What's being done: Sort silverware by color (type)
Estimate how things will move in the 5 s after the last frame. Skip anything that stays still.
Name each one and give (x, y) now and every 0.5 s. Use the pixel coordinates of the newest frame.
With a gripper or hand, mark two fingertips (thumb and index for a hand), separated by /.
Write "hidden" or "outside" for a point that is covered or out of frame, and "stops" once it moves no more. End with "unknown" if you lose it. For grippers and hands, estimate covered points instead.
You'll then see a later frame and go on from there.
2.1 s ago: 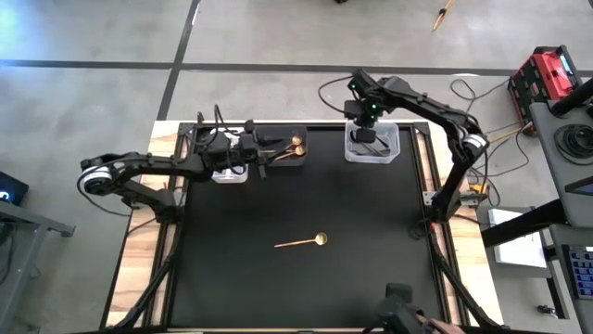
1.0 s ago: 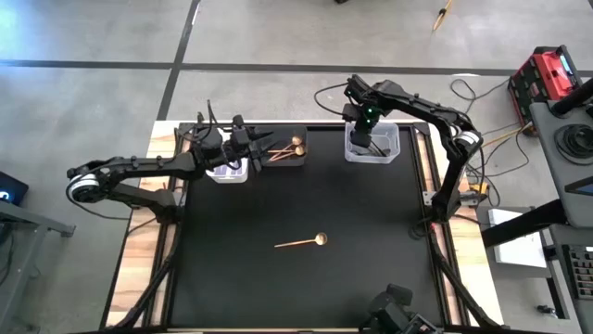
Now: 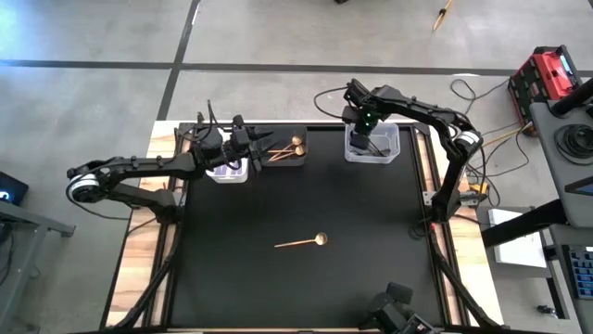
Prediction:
left gripper: (274, 132)/(279, 141) (274, 132)/(279, 141) (274, 132)/(279, 141) (274, 132)/(279, 141) (275, 132)/(279, 141) (270, 126)/(273, 135) (264, 118)/(267, 127) (267, 118)/(269, 126) (270, 120)/(274, 130) (270, 120)/(274, 133) (262, 110)/(269, 120)
hand on the right: outside outside outside outside (415, 327)/(415, 314) (414, 326)/(413, 312) (413, 324)/(409, 307) (413, 323)/(408, 304) (413, 323)/(408, 304) (413, 322)/(408, 303) (414, 325)/(412, 310)

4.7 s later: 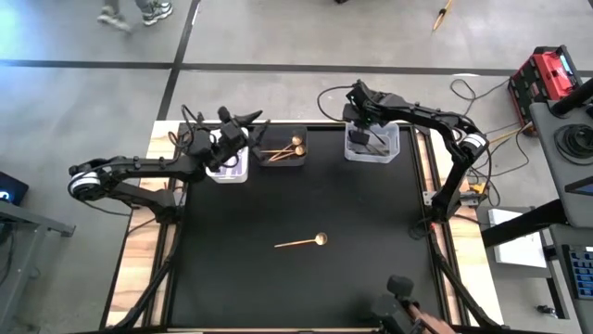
right gripper: (368, 131)/(372, 130) (370, 135)/(373, 134) (368, 136)/(372, 135) (366, 140)/(370, 139) (365, 142)/(369, 141) (364, 143)/(369, 141) (364, 143)/(370, 141) (363, 143)/(369, 140) stops

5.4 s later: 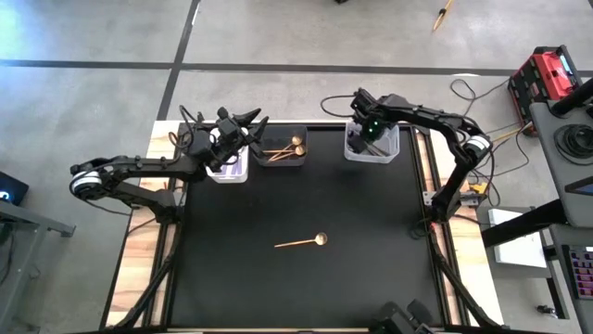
left gripper: (261, 109)/(269, 117) (261, 109)/(269, 117) (261, 109)/(269, 117) (261, 109)/(269, 117) (261, 109)/(269, 117) (275, 129)/(278, 140) (289, 158)/(289, 170) (299, 185)/(297, 195) (306, 210)/(303, 220) (304, 227)/(298, 240) (301, 233)/(296, 246)
right gripper: (358, 141)/(367, 137) (356, 142)/(364, 138) (355, 140)/(362, 135) (354, 139)/(361, 134) (352, 139)/(358, 134) (349, 144)/(353, 137) (346, 157)/(348, 152) (342, 176)/(344, 172) (340, 193)/(341, 190) (339, 206)/(341, 202) (340, 206)/(342, 203)

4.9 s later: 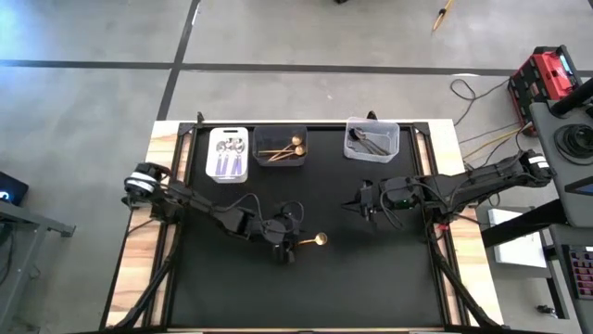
gold spoon: (305, 241) (305, 241) (305, 241) (305, 241) (305, 241) (305, 241) (305, 241) (304, 239) (304, 238) (303, 233) (298, 213)
left gripper: (301, 232)/(296, 246) (300, 234)/(297, 248) (299, 236)/(298, 249) (299, 237)/(298, 249) (299, 237)/(299, 248) (300, 238)/(300, 247) (300, 239)/(300, 244) (300, 239)/(300, 242) (299, 237)/(299, 241) (299, 232)/(299, 235) (293, 212)/(293, 216)

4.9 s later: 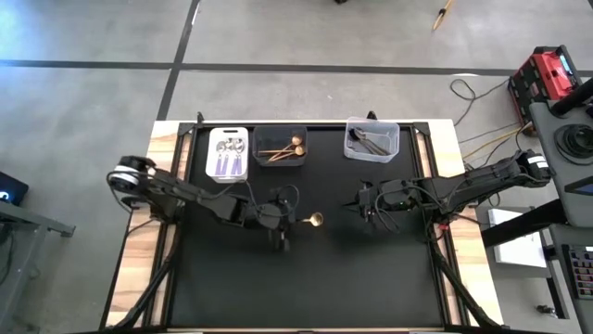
gold spoon: (300, 221) (288, 184) (283, 151) (282, 151) (281, 150) (281, 149) (282, 150) (283, 150) stops
left gripper: (296, 220)/(296, 224) (284, 183)/(284, 186) (279, 150)/(279, 154) (278, 150)/(278, 154) (277, 150)/(277, 153) (276, 148)/(276, 151) (278, 149)/(278, 152) (279, 149)/(279, 153) (280, 148)/(279, 154) (281, 146)/(279, 156) (281, 150)/(280, 160)
right gripper: (340, 207)/(342, 204) (340, 207)/(342, 204) (341, 198)/(342, 195) stops

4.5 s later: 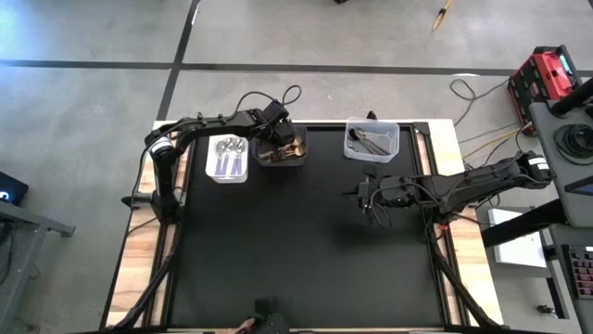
left gripper: (281, 146)/(279, 156) (281, 150)/(280, 160) (281, 154)/(280, 164) (274, 161)/(273, 169) (258, 170)/(257, 173) (249, 170)/(248, 173) (240, 170)/(239, 173) (236, 172)/(235, 175) (235, 176)/(234, 179) (233, 171)/(232, 174) (231, 165)/(230, 168)
right gripper: (340, 195)/(341, 193) (340, 194)/(341, 192) (339, 193)/(340, 191) (339, 187)/(339, 184) (340, 174)/(341, 171) (352, 172)/(353, 169) (365, 170)/(366, 168) (372, 171)/(373, 168) (377, 172)/(378, 170) stops

